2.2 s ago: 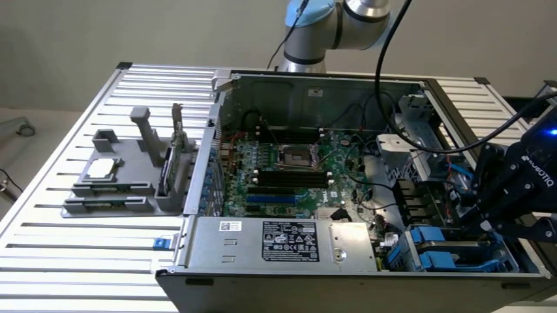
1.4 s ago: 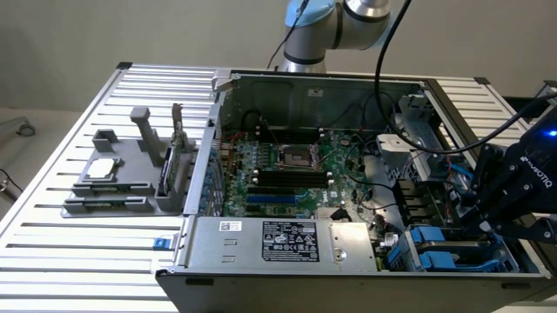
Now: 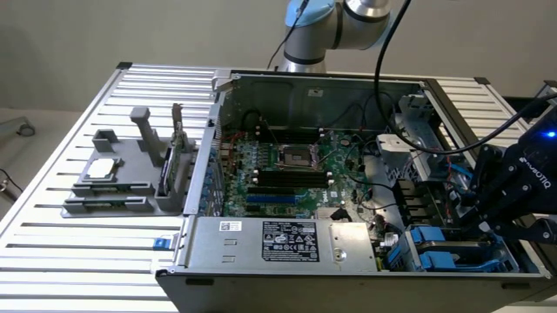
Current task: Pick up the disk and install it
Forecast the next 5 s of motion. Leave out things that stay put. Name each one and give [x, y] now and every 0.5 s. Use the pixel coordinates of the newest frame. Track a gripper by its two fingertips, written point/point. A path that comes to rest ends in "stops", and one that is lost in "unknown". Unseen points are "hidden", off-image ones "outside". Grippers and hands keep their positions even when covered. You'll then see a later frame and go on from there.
gripper: [468, 233]/[466, 228] [468, 233]/[466, 228] [468, 233]/[466, 228] [468, 233]/[466, 228] [469, 236]/[464, 225] [474, 241]/[462, 218] [475, 239]/[464, 216] [478, 236]/[466, 213] [481, 233]/[468, 210] [484, 230]/[471, 206] [488, 225]/[474, 201]

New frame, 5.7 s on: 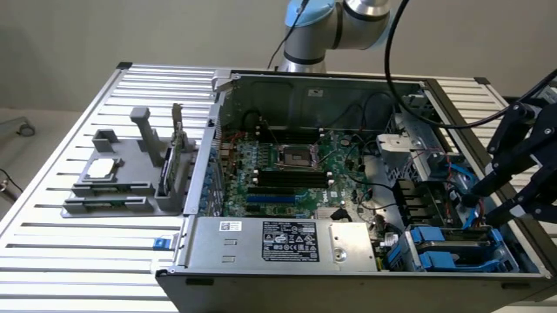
gripper: [493, 220]/[480, 196] [491, 219]/[477, 195] [479, 218]/[466, 194] [472, 213]/[460, 189] [471, 210]/[459, 187] stops

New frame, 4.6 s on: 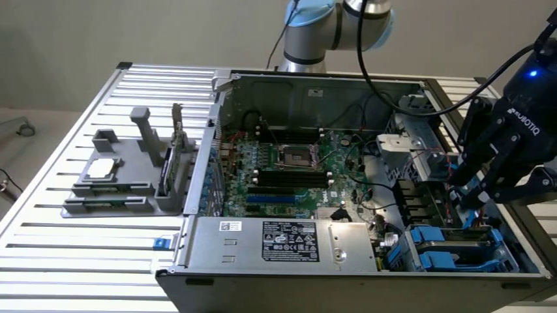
gripper: [468, 207]/[457, 186] [469, 209]/[457, 187] [469, 208]/[456, 187] [469, 206]/[457, 186] [469, 206]/[457, 186] [469, 207]/[457, 187] [469, 208]/[457, 188] [469, 209]/[457, 190] [464, 204]/[460, 197] stops

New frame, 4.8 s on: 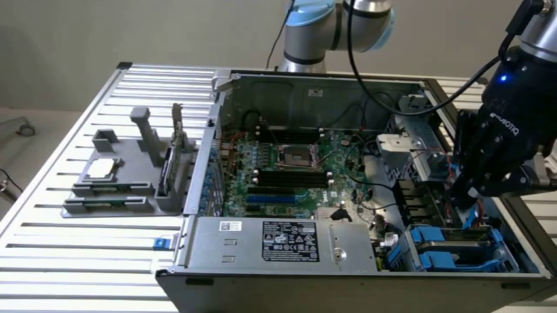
gripper: [462, 205]/[458, 199] [457, 206]/[454, 199] [453, 206]/[449, 200] [452, 207]/[448, 201] [451, 209]/[447, 202] [450, 209]/[446, 204] [449, 209]/[447, 205] [452, 210]/[449, 206] [452, 212]/[450, 208] [453, 214]/[451, 210] [455, 216]/[452, 212]

